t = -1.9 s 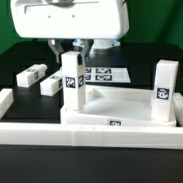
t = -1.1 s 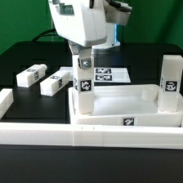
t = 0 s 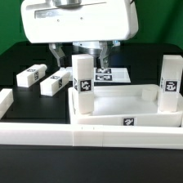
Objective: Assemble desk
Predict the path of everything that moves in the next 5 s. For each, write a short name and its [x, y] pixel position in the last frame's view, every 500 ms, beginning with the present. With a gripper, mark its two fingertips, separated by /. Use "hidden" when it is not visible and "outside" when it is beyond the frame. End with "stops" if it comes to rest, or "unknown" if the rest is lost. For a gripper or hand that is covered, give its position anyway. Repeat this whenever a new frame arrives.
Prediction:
white desk leg: [170, 84] [170, 84] [170, 84] [170, 85] [171, 85] [174, 89] stops
white desk top: [126, 106] [126, 106] [126, 106] [125, 106] [126, 106] [128, 109] stops
gripper: [67, 66]/[98, 67] [63, 68]/[100, 67] [65, 69]/[96, 68] [72, 69]/[89, 68] [73, 69]/[88, 69] [76, 68]/[87, 70] [79, 68]/[86, 71] [75, 67]/[90, 71] [67, 69]/[99, 72] [65, 72]/[102, 72] [68, 73]/[98, 71]

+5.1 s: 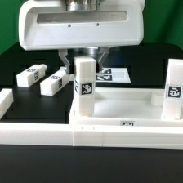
gripper: [72, 73]/[94, 72] [75, 73]/[91, 72] [74, 73]/[90, 73] [77, 72]/[88, 75] [79, 72]/[89, 75] [70, 72]/[99, 76] [67, 74]/[103, 75] [65, 76]/[102, 73] [68, 76]/[96, 73] [74, 75]/[90, 74] [74, 74]/[90, 75]

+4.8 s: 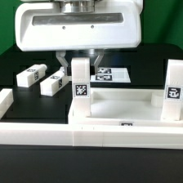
white desk leg: [81, 87] [82, 88] [82, 88] [82, 88] [82, 88] [82, 88] [83, 88] [83, 88] [83, 88] [79, 88] [77, 87]
white desk leg: [174, 90] [175, 90] [175, 90] [174, 91] [174, 91] [174, 91] [174, 91] [173, 91] [174, 90] [171, 93] [170, 93]
gripper: [72, 75]/[89, 74] [75, 74]/[89, 75] [77, 73]/[89, 76] [71, 73]/[102, 77] [68, 74]/[105, 75] [66, 76]/[102, 73] [68, 76]/[96, 73] [74, 75]/[89, 74] [74, 75]/[90, 75] [71, 74]/[86, 76] [68, 73]/[86, 76]

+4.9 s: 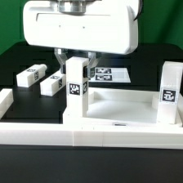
white desk leg: [77, 87] [77, 87] [77, 87] [77, 87] [77, 87] [77, 87] [77, 87] [77, 87] [77, 87] [78, 87] [81, 86]
white desk leg: [170, 93] [170, 93] [170, 93] [170, 93] [170, 93] [170, 93] [170, 93] [170, 93] [170, 93] [170, 92] [172, 90]
gripper: [69, 74]/[85, 76] [66, 63]/[98, 67] [82, 55]/[114, 57] [88, 57]/[116, 59] [91, 59]/[117, 61] [104, 65]/[116, 69] [110, 66]/[115, 71] [113, 77]/[113, 85] [110, 91]/[109, 101] [110, 92]/[110, 100] [110, 96]/[110, 96]

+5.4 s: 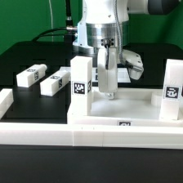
white desk leg: [81, 86] [84, 86] [88, 86] [103, 85] [120, 82] [143, 80] [158, 78] [164, 75] [161, 72] [157, 69] [151, 66]
white desk leg: [172, 90] [170, 84] [166, 78] [155, 69] [149, 63] [143, 59] [137, 57] [134, 56] hidden hidden [79, 61]
white desk top: [125, 109] [123, 106] [119, 103] [110, 99] [111, 97] [118, 97] [124, 98] [126, 97] [119, 96] [114, 96] [111, 98]
gripper: [110, 96]/[110, 96] [100, 93]/[101, 94] [95, 93]/[96, 94] [79, 92]/[81, 93] [78, 92]/[80, 93] [85, 97]/[88, 98] [88, 98]/[90, 98] [95, 103]/[97, 103] [97, 105]/[99, 104] [98, 103]/[100, 103] [118, 109]/[118, 109]

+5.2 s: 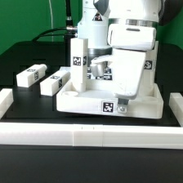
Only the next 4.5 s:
white desk leg: [148, 65] [142, 64] hidden hidden hidden [162, 72] stops
white desk leg: [79, 61] [76, 63] [83, 67] [85, 70] stops
white desk top: [110, 99] [113, 100] [124, 106] [128, 109] stops
gripper: [122, 111]/[122, 110] [126, 111]/[126, 110] [140, 120]/[139, 119] [144, 123]/[144, 122] [147, 115]/[142, 102] [130, 85]/[127, 76] [120, 84]/[120, 76] [103, 82]/[120, 76] [90, 79]/[117, 75] [40, 71]/[77, 70]

